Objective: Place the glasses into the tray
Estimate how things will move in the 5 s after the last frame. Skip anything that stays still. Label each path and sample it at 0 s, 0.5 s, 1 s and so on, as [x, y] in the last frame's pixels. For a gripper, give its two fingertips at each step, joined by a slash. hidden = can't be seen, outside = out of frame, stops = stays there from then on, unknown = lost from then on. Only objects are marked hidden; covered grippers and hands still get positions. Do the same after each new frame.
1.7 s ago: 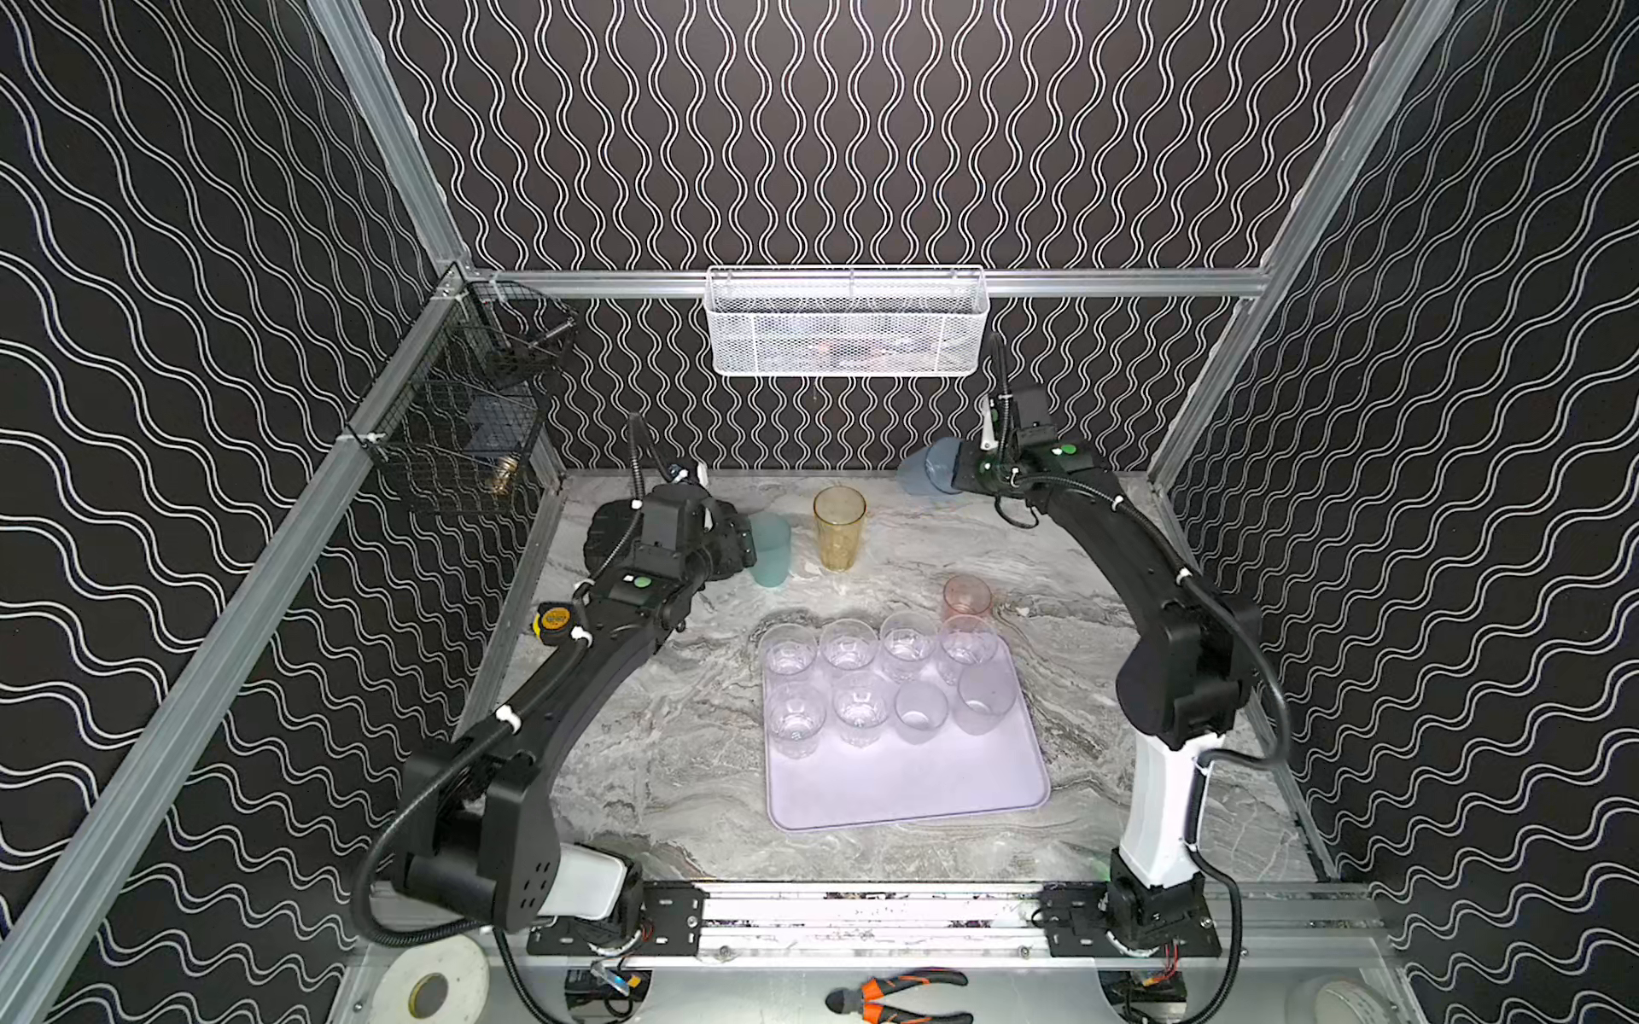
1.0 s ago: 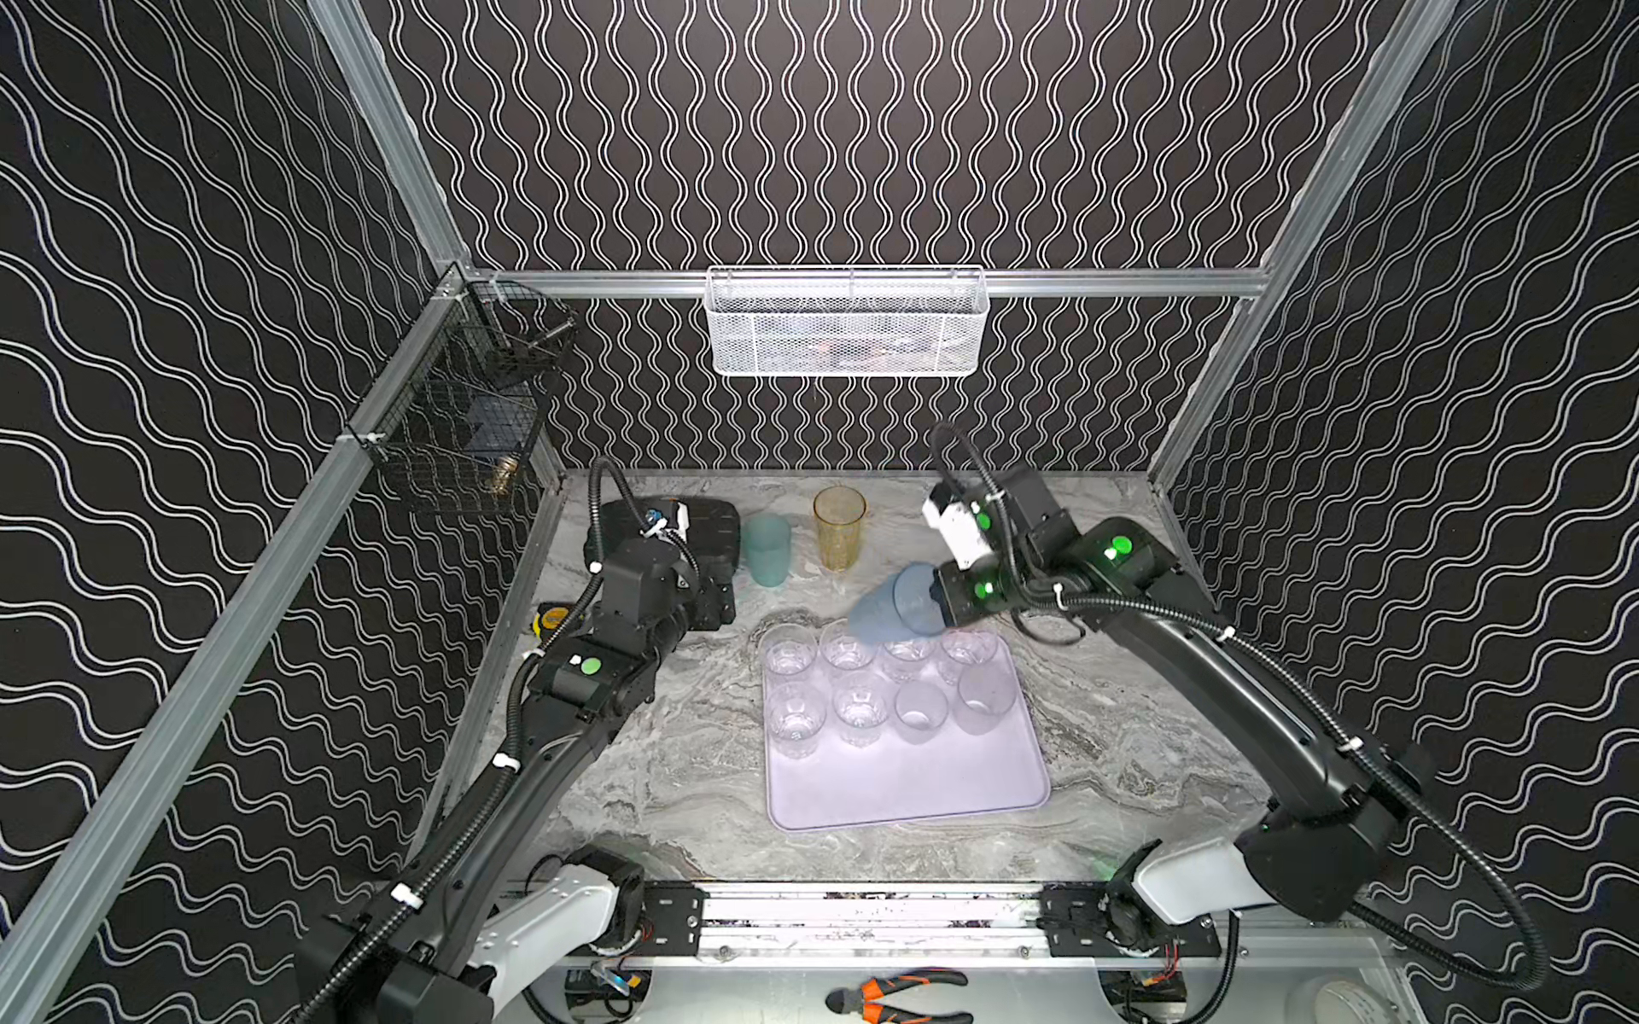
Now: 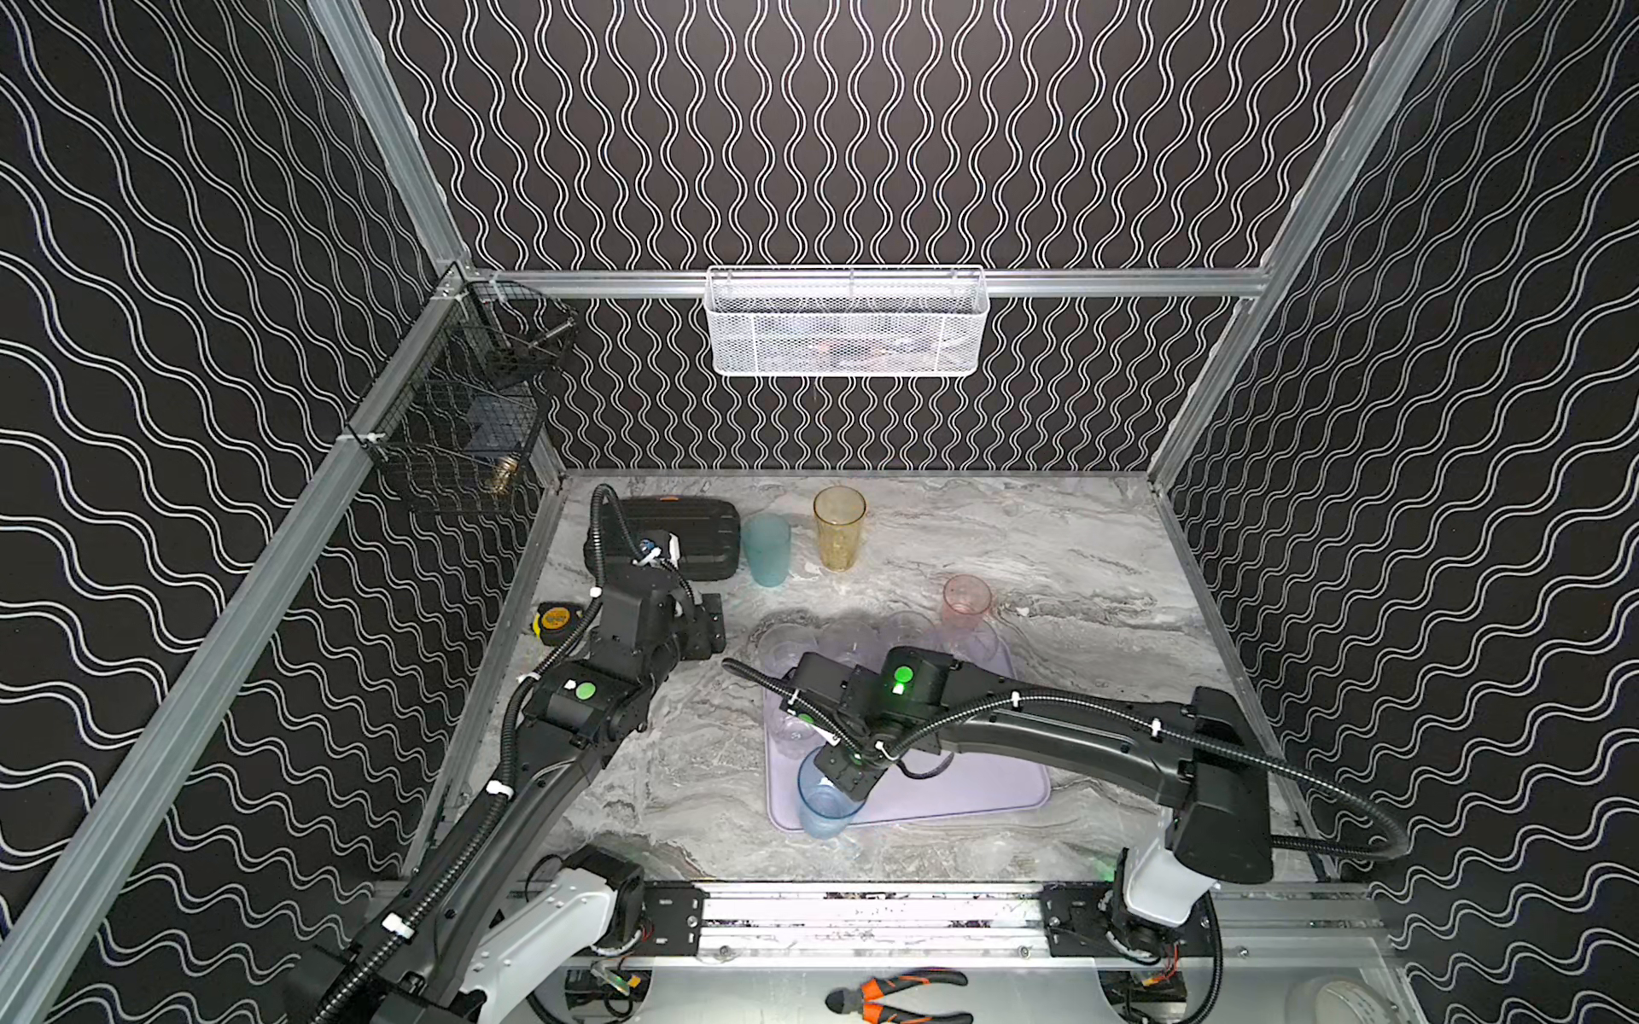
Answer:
blue translucent glass: [830, 794] [806, 785] stops
amber translucent glass: [837, 527] [837, 527] [837, 527] [837, 527] [837, 527] [840, 530] [848, 532] [855, 492] [850, 556] [886, 686] [896, 750]
robot's left gripper: [661, 602]/[719, 600] [655, 602]/[713, 599] [656, 601]/[715, 599] [685, 580]/[741, 582] [736, 597]/[790, 615] [736, 594]/[790, 611] [735, 594]/[789, 612] [725, 590]/[780, 606] [714, 571]/[771, 583] [685, 621]/[744, 631] [694, 631]/[750, 642]
robot's right gripper: [848, 765]/[850, 762] [820, 754]/[823, 752] [803, 737]/[820, 718] [874, 588]/[900, 584] [862, 518]/[892, 523] [849, 510]/[874, 514] [868, 515]/[873, 516] [883, 489]/[886, 489] [885, 547]/[887, 547] [914, 667]/[917, 665] [924, 736]/[927, 734]

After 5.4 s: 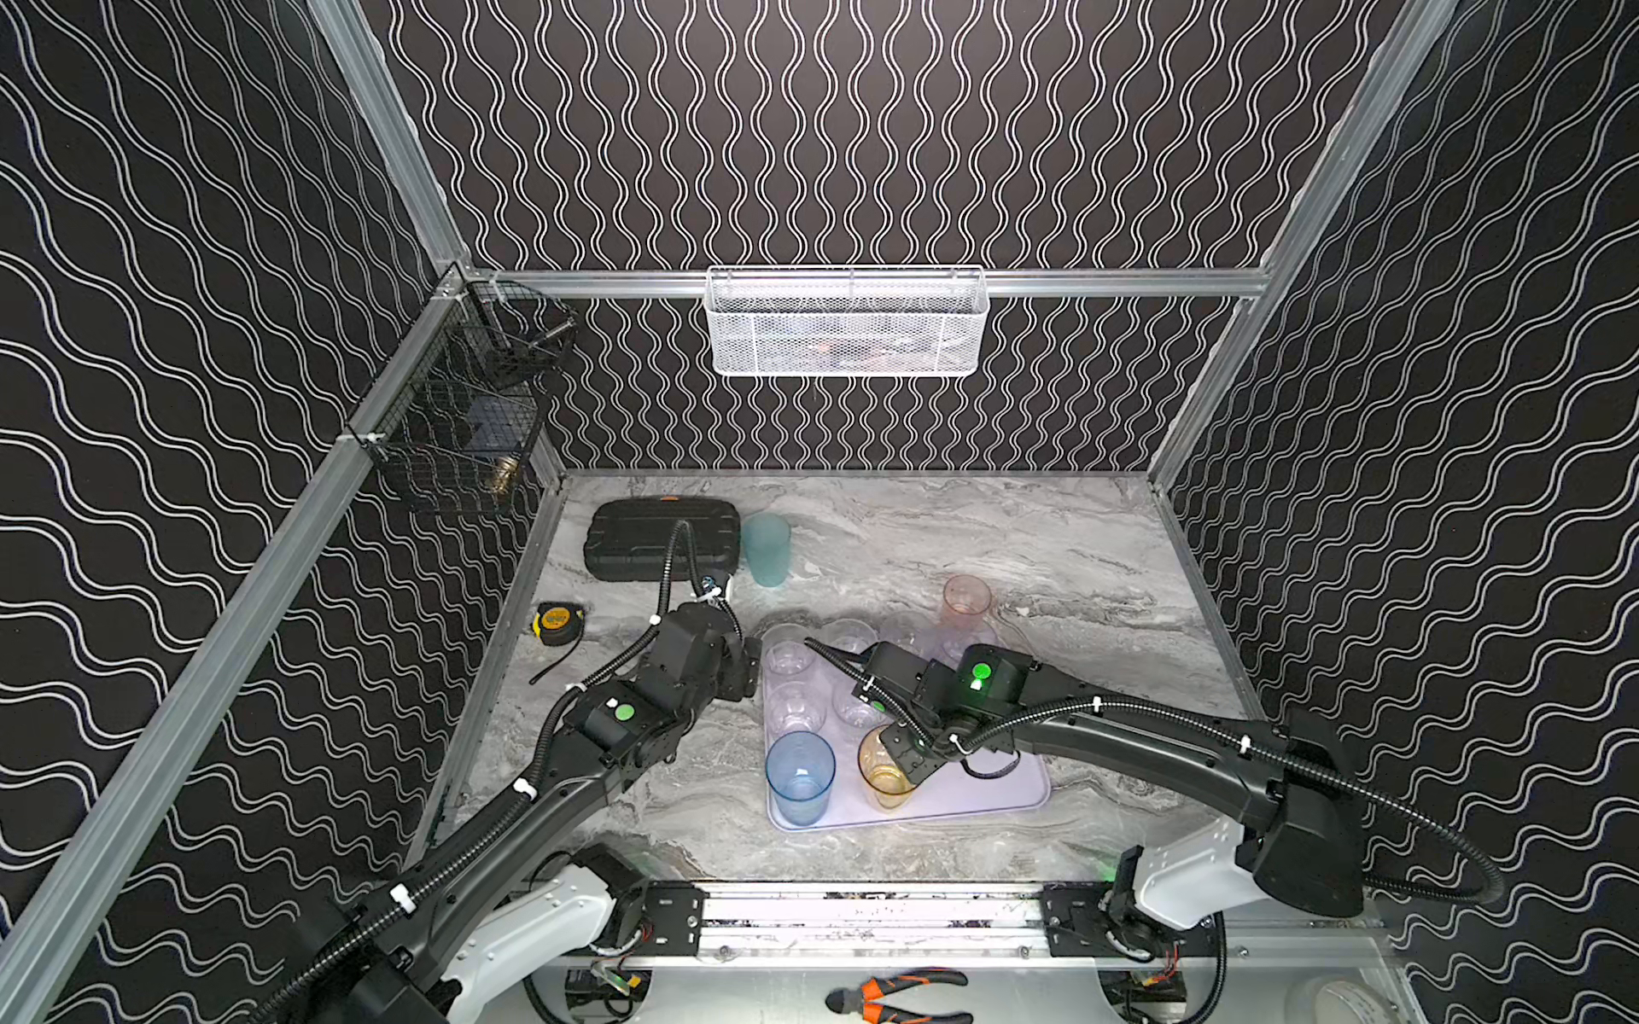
teal frosted glass: [766, 548] [766, 548] [766, 548] [766, 548] [766, 547] [766, 543] [797, 514] [949, 634] [973, 707] [964, 747] [958, 760]
robot's left gripper: [698, 633]/[754, 643] [699, 631]/[756, 642] [701, 615]/[759, 623] [709, 552]/[756, 543] [726, 542]/[763, 539] [742, 542]/[749, 542] [755, 505]/[758, 504] [925, 601]/[929, 603] [967, 720]/[970, 724] [947, 737]/[949, 742] [946, 735]/[948, 739]
robot's right gripper: [912, 745]/[915, 743] [896, 743]/[905, 736] [879, 658]/[904, 644] [893, 573]/[919, 569] [879, 575]/[904, 573] [880, 577]/[905, 575] [895, 559]/[920, 558] [1024, 544]/[1051, 551] [1038, 542]/[1063, 551] [1032, 553]/[1057, 562] [1030, 558]/[1055, 566]

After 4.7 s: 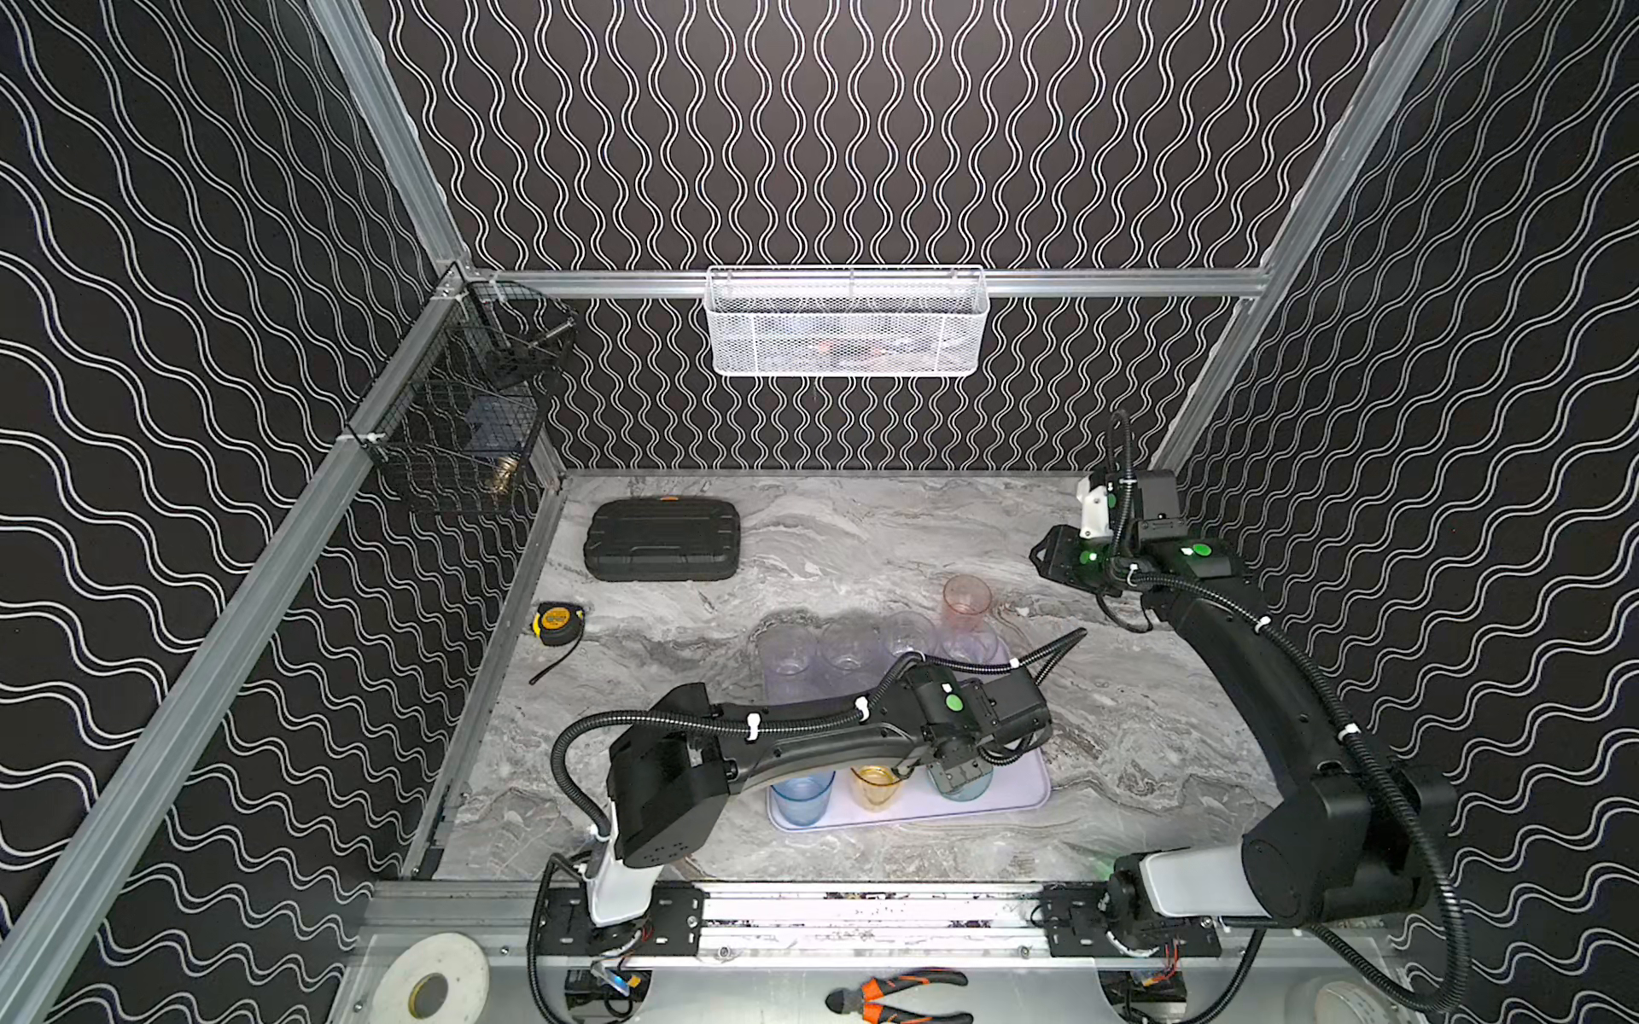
pink translucent glass: [966, 602] [966, 602] [966, 602] [966, 602] [966, 602] [962, 600] [963, 587] [992, 573] [1041, 635] [1043, 717] [1023, 765]
robot's left gripper: [945, 738]/[947, 742] [940, 736]/[942, 740] [935, 728]/[939, 738] [944, 704]/[955, 727] [863, 603]/[894, 634] [777, 573]/[823, 589] [783, 573]/[828, 588] [774, 560]/[819, 575] [758, 581]/[804, 593] [765, 600]/[810, 613] [760, 603]/[805, 616]
robot's right gripper: [1031, 554]/[1056, 562] [1028, 561]/[1052, 569] [1025, 562]/[1049, 570] [1020, 564]/[1043, 573] [1000, 556]/[1024, 565] [975, 597]/[997, 602] [979, 598]/[980, 598] [1010, 558]/[1012, 558] [1072, 637]/[1075, 637] [1066, 729]/[1069, 730] [1044, 769]/[1047, 768]

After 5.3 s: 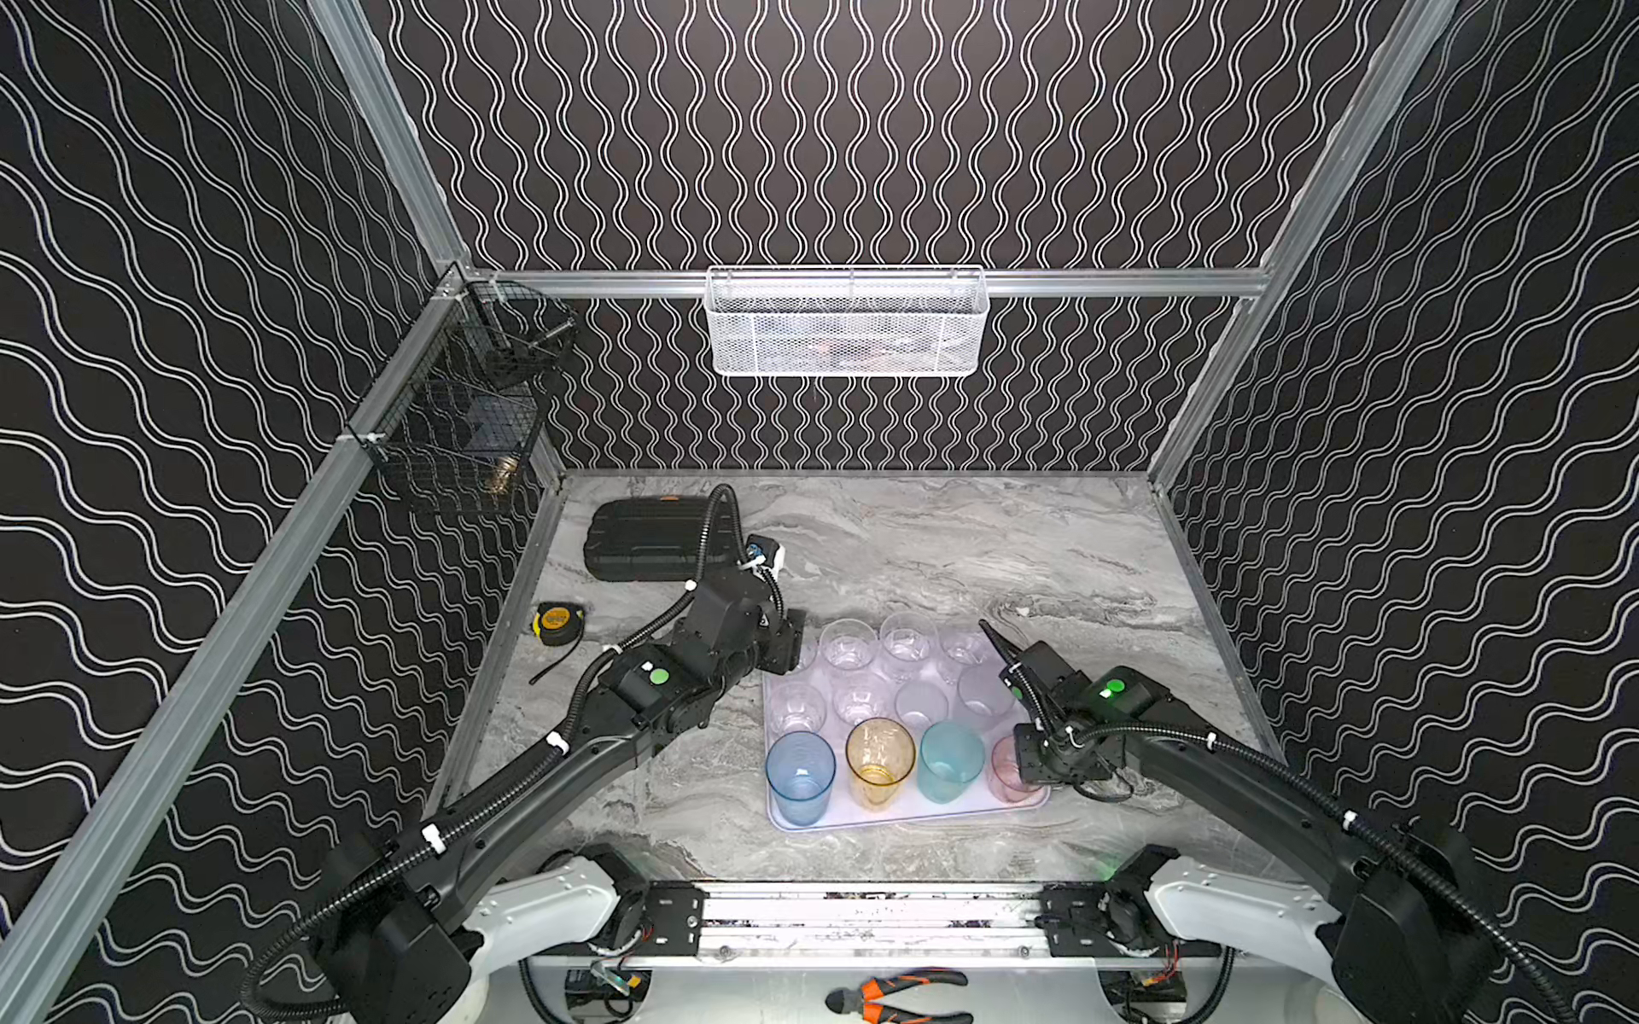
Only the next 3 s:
robot's left gripper: [758, 604]/[804, 616] [739, 586]/[787, 597] [639, 590]/[690, 573] [610, 642]/[660, 627] [625, 624]/[677, 615] [627, 624]/[690, 617] [635, 622]/[698, 617]
robot's right gripper: [1041, 769]/[1045, 769] [1030, 671]/[1065, 672] [1083, 641]/[1126, 657] [1080, 675]/[1126, 686] [1080, 690]/[1126, 699] [1062, 685]/[1113, 693] [1053, 681]/[1117, 689]

